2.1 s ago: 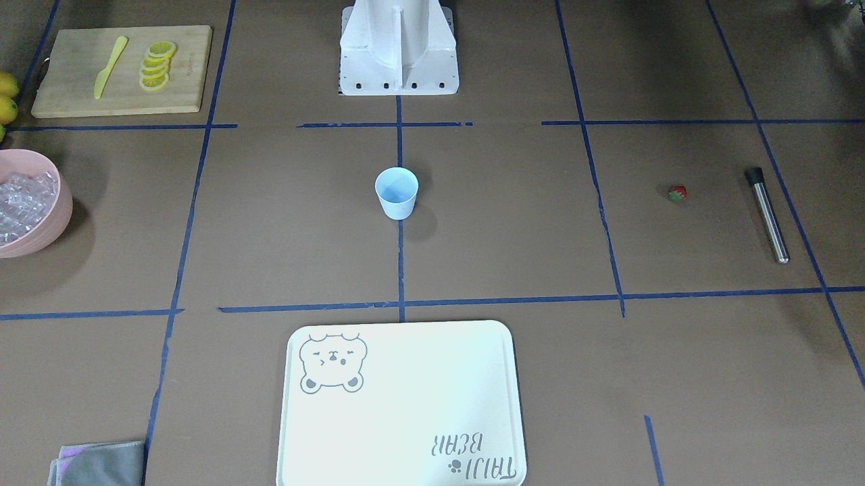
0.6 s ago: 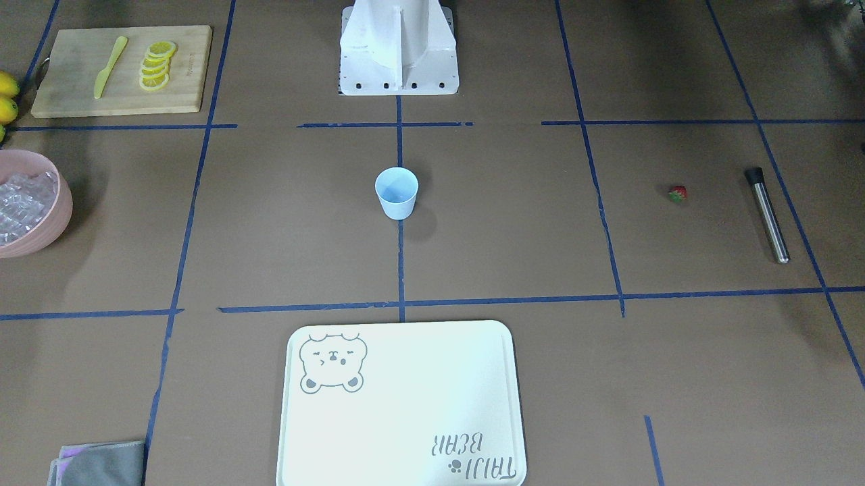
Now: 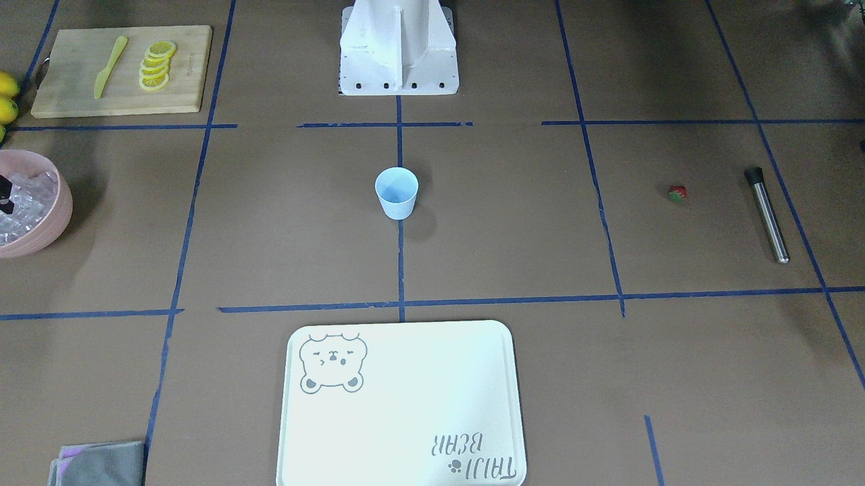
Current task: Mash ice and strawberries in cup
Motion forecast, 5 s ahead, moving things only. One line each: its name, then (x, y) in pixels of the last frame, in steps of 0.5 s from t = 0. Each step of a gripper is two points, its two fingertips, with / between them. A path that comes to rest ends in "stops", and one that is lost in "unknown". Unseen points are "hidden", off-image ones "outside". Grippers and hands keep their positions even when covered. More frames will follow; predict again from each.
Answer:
clear ice cube: (4, 220) (4, 220) (4, 220) (4, 220) (6, 225) (44, 225) (171, 211) (295, 197) (361, 188) (389, 176) (394, 184)
robot's right gripper: (16, 210)/outside (25, 212)/outside (23, 214)/outside (12, 217)/outside outside (56, 227)/(35, 233) (193, 212)/(174, 218) (318, 194)/(300, 198) (394, 176)/(377, 179) (404, 172)/(388, 173) (413, 175)/(386, 177)

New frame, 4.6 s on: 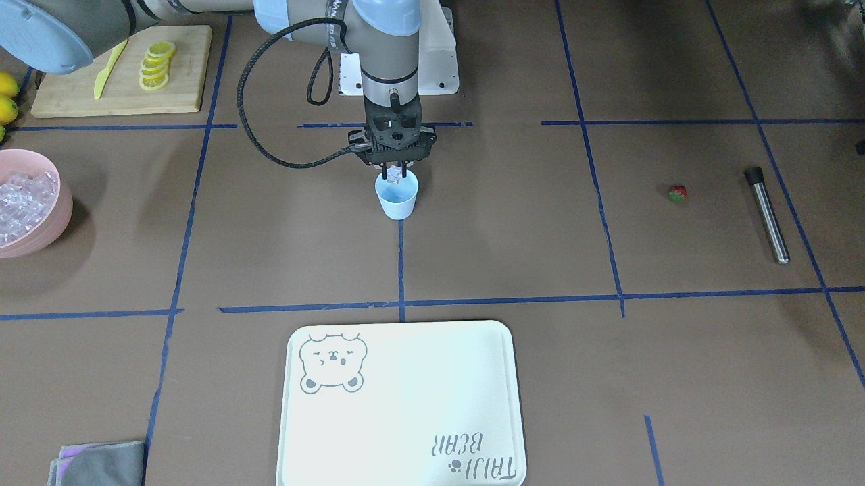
clear ice cube: (393, 174) (395, 186) (396, 198) stops
clear ice cube: (23, 204) (23, 204) (23, 204) (23, 204) (23, 204) (23, 204) (23, 204) (23, 204) (23, 204) (31, 203) (100, 195)
robot's right gripper: (405, 172)/(388, 174) (418, 175)/(383, 177) (419, 179)/(367, 182) (314, 188)/(258, 197) (118, 183)/(56, 205) (39, 176)/outside (35, 203)/outside (42, 196)/outside (43, 194)/(12, 209) (40, 196)/(26, 203) (25, 195)/(10, 201)

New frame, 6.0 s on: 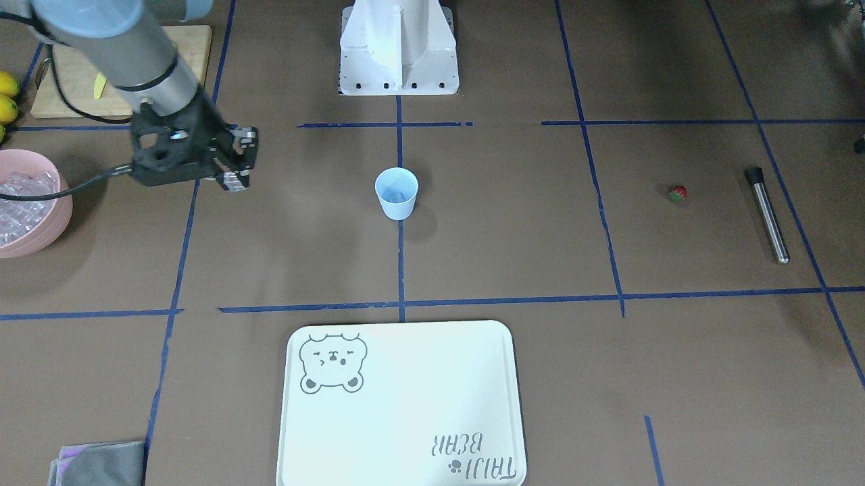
clear ice cube: (232, 180) (340, 172) (386, 169) (392, 171) (394, 183) (396, 195) stops
robot's right gripper: (247, 183)/(232, 186) (372, 170)/(358, 171) (399, 168)/(386, 168) (406, 169)/(382, 169) (416, 167)/(367, 168) (363, 187)/(310, 190) (209, 187)/(151, 200) (72, 177)/(13, 196) (45, 186)/outside (32, 179)/outside (28, 179)/outside

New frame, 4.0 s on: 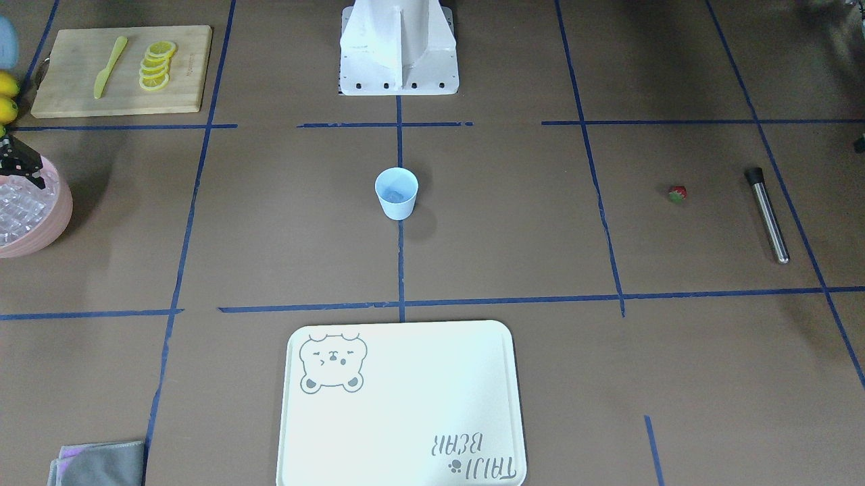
clear ice cube: (7, 193) (7, 193) (7, 193) (7, 193) (7, 193) (20, 204) (35, 217) (162, 218) (261, 210) (316, 197) (372, 183)
robot's right gripper: (44, 186)/outside (32, 179)/outside (28, 179)/outside (26, 184)/outside (21, 189)/(8, 195) (14, 198)/(0, 203) (42, 216)/(28, 219) (170, 225)/(156, 227) (313, 198)/(299, 198) (405, 180)/(392, 179) (414, 174)/(402, 173)

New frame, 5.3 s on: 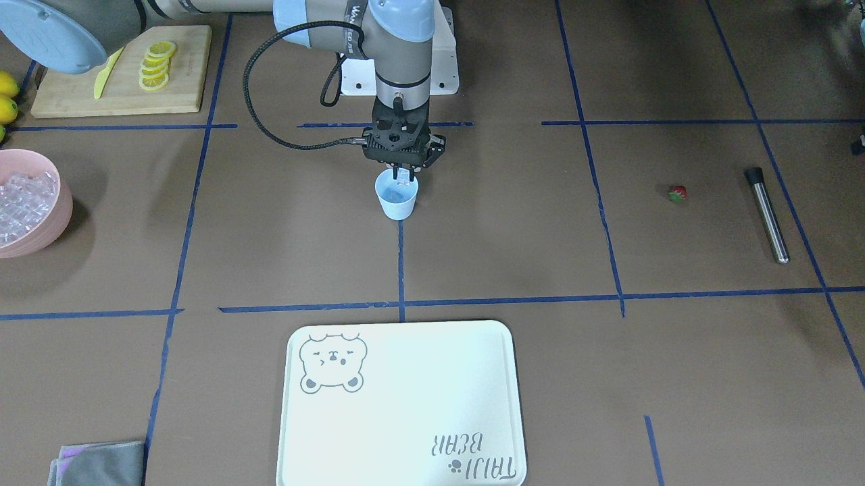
clear ice cube: (403, 175) (401, 184) (398, 193) stops
robot's left gripper: outside/(856, 151) outside/(856, 151) outside/(857, 154) outside/(854, 163) outside/(854, 181) outside/(834, 187) (797, 196)/(747, 187) (732, 196)/(686, 191) (718, 200)/(674, 196) (707, 200)/(665, 197) (700, 198)/(659, 194)
robot's right gripper: (413, 176)/(398, 174) (428, 175)/(381, 171) (373, 214)/(317, 212) (202, 241)/(138, 253) outside outside outside stops

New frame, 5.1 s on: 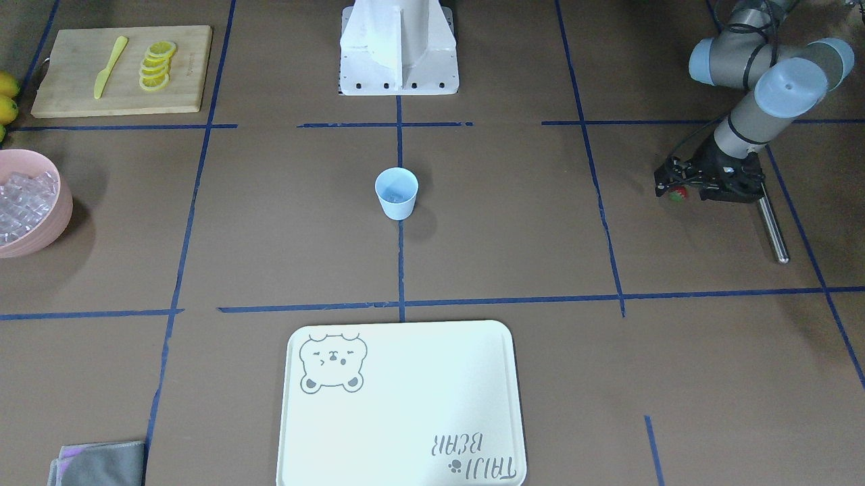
strawberry: (677, 193) (677, 193) (677, 193) (644, 183) (578, 164) (508, 152) (440, 159) (421, 175) (402, 191) stops
robot's left gripper: (700, 196)/(659, 192) (697, 193)/(661, 189) (682, 192)/(668, 191) (664, 184)/(650, 182) (616, 167)/(599, 166) (507, 148)/(489, 150) (425, 161)/(408, 164) (405, 168)/(388, 172) (411, 164)/(376, 171) (451, 161)/(402, 166) (587, 178)/(535, 174)

